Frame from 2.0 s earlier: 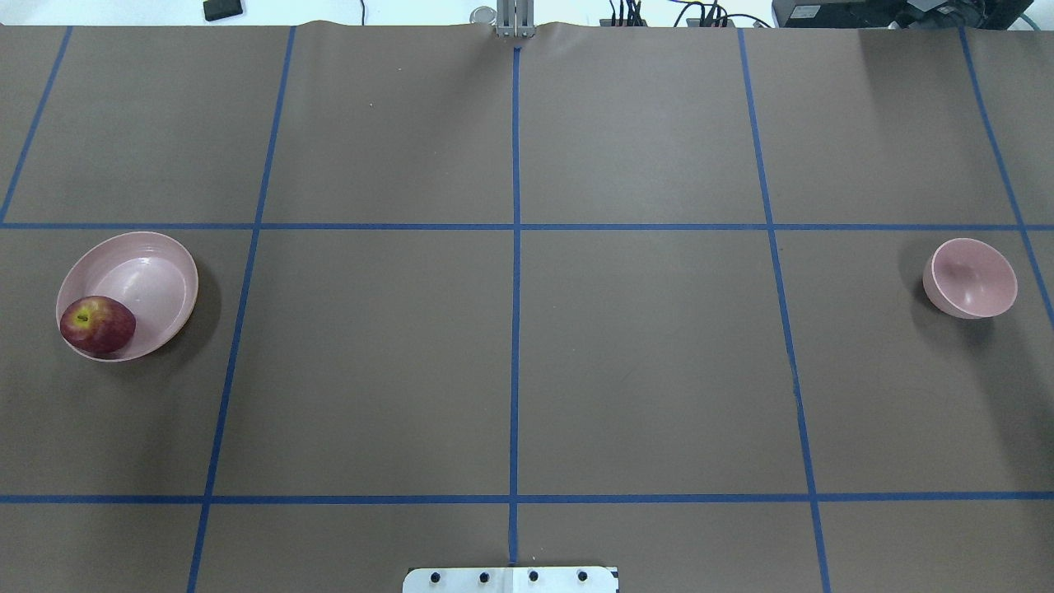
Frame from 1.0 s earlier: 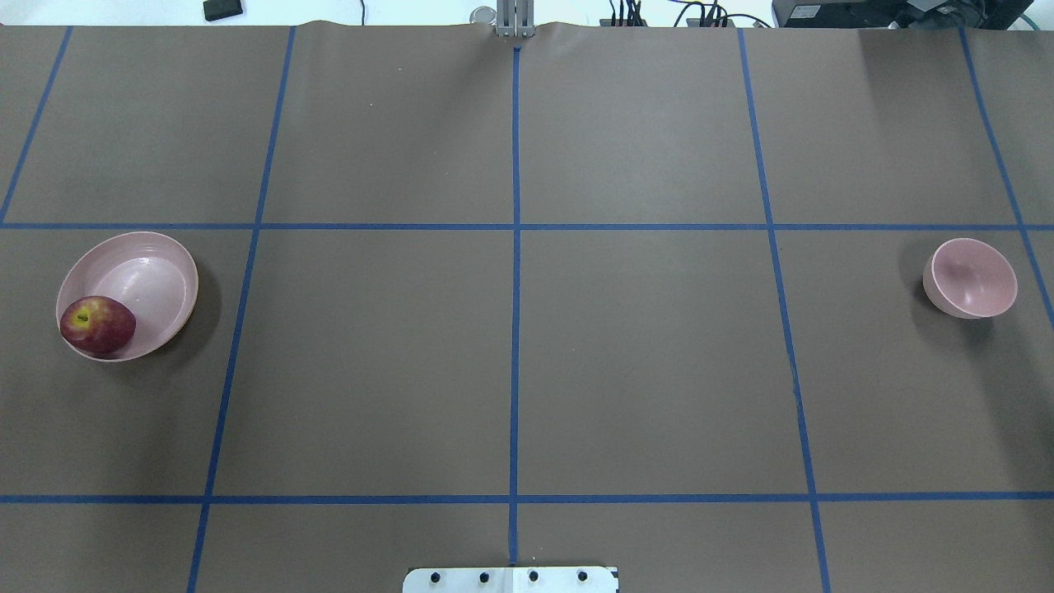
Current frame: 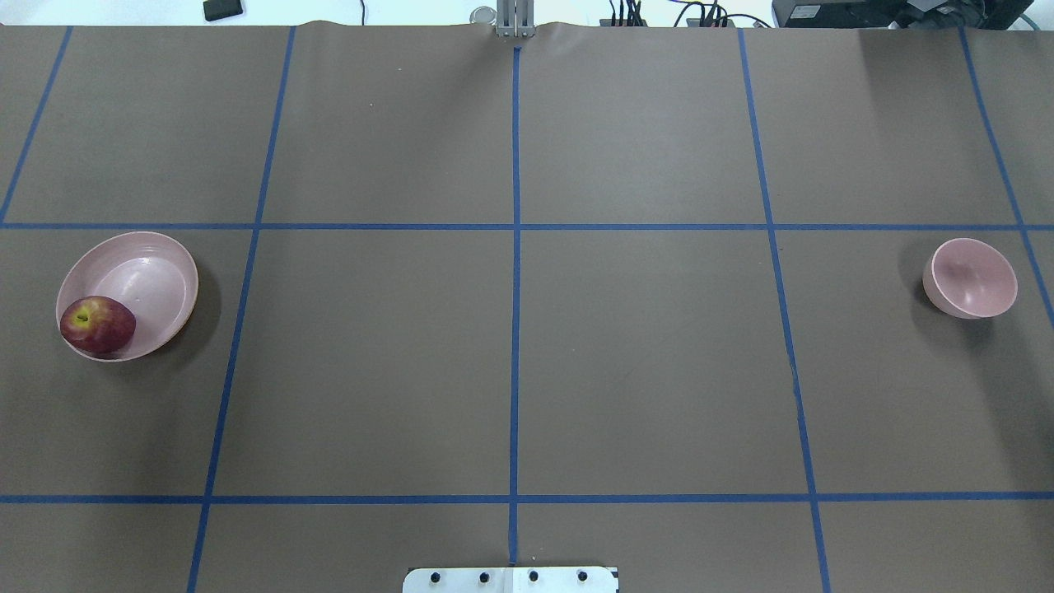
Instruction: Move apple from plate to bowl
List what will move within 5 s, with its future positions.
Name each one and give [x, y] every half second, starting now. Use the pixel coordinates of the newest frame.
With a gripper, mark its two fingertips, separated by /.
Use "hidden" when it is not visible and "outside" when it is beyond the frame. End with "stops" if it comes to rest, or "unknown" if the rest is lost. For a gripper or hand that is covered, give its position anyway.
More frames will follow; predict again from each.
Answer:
small pink bowl: [970, 278] [970, 278] [970, 278] [970, 278] [970, 278] [970, 278] [970, 278] [961, 271] [936, 237] [900, 176] [864, 131]
robot's left gripper: outside outside outside outside outside outside outside outside outside [3, 263]/[74, 255] [39, 288]/[109, 283]
robot's right gripper: outside outside outside outside [1024, 237]/outside [971, 263]/[1019, 257] [974, 270]/[1024, 263] [981, 270]/[999, 267] [966, 249]/[968, 249] [931, 188]/[933, 189] [896, 149]/[898, 150]

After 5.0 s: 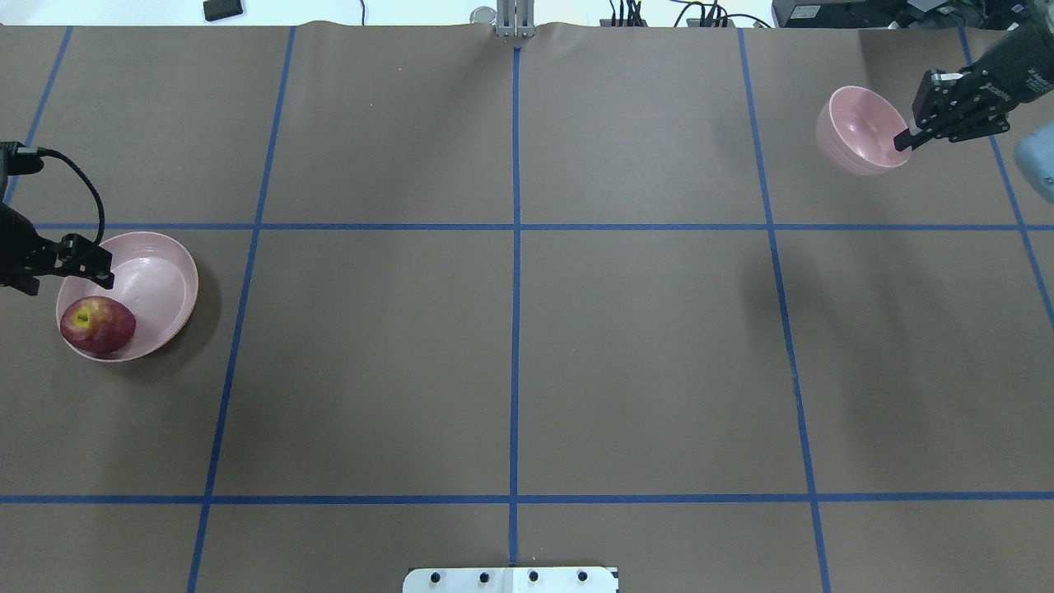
red apple: [97, 324] [97, 324] [97, 324] [97, 324] [108, 309] [120, 293] [154, 260] [210, 217] [251, 199] [284, 199] [373, 203]
small pink bowl: [863, 130] [847, 121] [835, 124] [835, 125] [792, 128] [746, 132] [667, 149] [570, 186] [535, 227] [522, 250] [522, 252]
robot's left gripper: [39, 288]/[109, 283] [44, 292]/[112, 289] [59, 301]/[123, 298] [72, 316]/[135, 315] [74, 328]/[133, 328] [79, 321]/[133, 318] [139, 259]/[197, 255] [193, 217]/[252, 212] [236, 200]/[295, 192] [262, 207]/[319, 199] [356, 214]/[410, 201]
robot's right gripper: [895, 148]/[897, 149] [879, 139]/[881, 140] [868, 140]/[870, 141] [866, 142]/[868, 143] [865, 143]/[867, 144] [815, 146]/[818, 147] [698, 160]/[701, 161] [595, 202]/[597, 203] [563, 240]/[566, 240] [549, 254]/[562, 256] [543, 195]/[600, 209]

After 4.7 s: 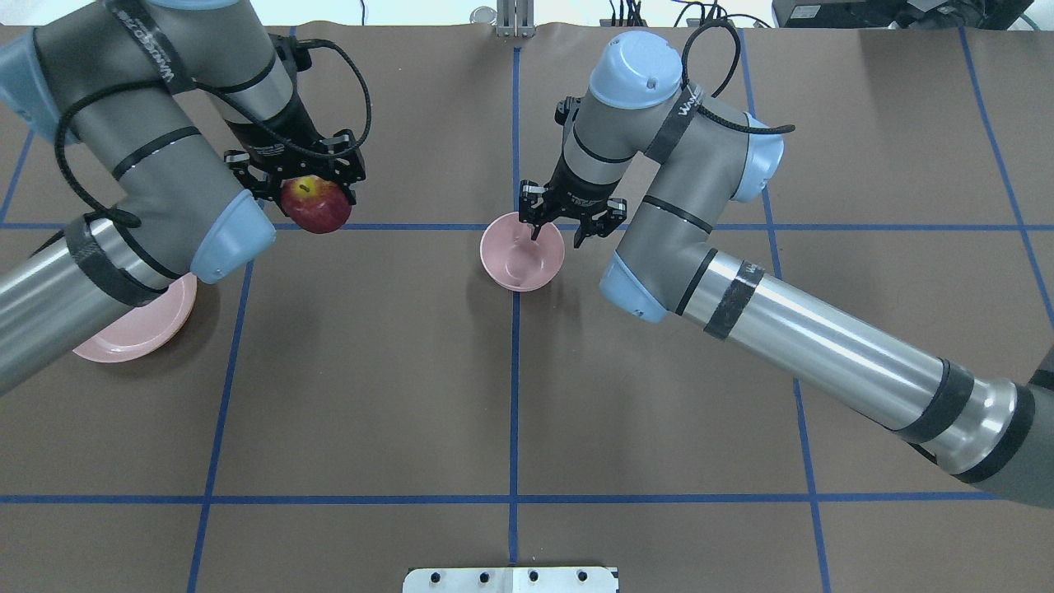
red apple: [315, 203] [427, 203] [500, 219] [521, 245] stops
robot's left gripper: [295, 211]/[352, 201] [408, 218]/[461, 202] [480, 228]/[529, 211] [497, 255]/[545, 240] [500, 254]/[547, 237] [494, 249]/[549, 228] [471, 231]/[531, 212] [309, 205]/[377, 195] [57, 160]/[133, 162] outside outside
robot's right gripper: [536, 237]/[572, 244] [586, 163]/[645, 181] [682, 147]/[743, 161] [706, 144]/[767, 157] [706, 142]/[768, 155] [709, 135]/[771, 147] [772, 125]/[834, 132] [885, 126]/[950, 126] [1026, 162]/outside outside outside

